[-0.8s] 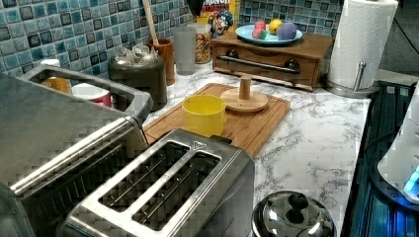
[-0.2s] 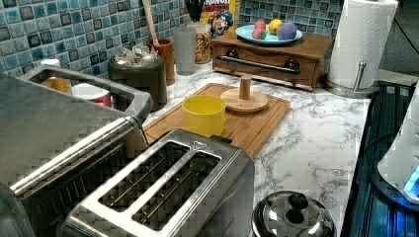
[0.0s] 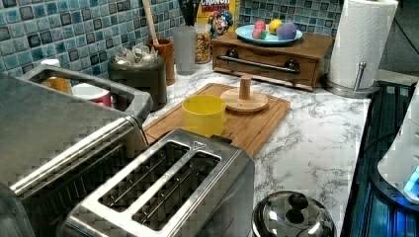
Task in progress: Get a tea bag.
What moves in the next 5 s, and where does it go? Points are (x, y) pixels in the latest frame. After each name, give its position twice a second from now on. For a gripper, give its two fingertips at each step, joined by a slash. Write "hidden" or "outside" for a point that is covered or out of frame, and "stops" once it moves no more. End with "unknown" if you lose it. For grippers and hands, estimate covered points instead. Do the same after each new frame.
tea bag: (129, 56) (129, 56) (129, 56) (129, 56) (129, 56) (129, 56) (129, 56) (129, 56) (129, 57) (131, 52) (135, 39)
black robot gripper: (187, 26)/(192, 26) (165, 32)/(180, 32) (149, 37)/(171, 37) (142, 41)/(169, 40) (136, 45)/(167, 43) (130, 48)/(164, 45) (127, 47)/(161, 43) (123, 52)/(148, 49) (125, 55)/(134, 55) (130, 47)/(133, 47) (135, 34)/(138, 34)

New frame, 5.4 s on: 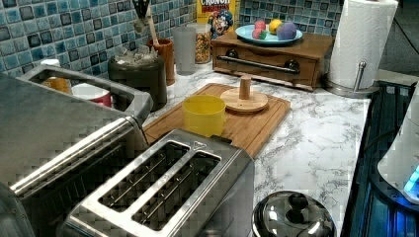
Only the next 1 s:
tea bag: (139, 25) (170, 33) (186, 35)
black robot gripper: (141, 20)/(143, 20) (169, 27)/(171, 27) (187, 30)/(190, 30)

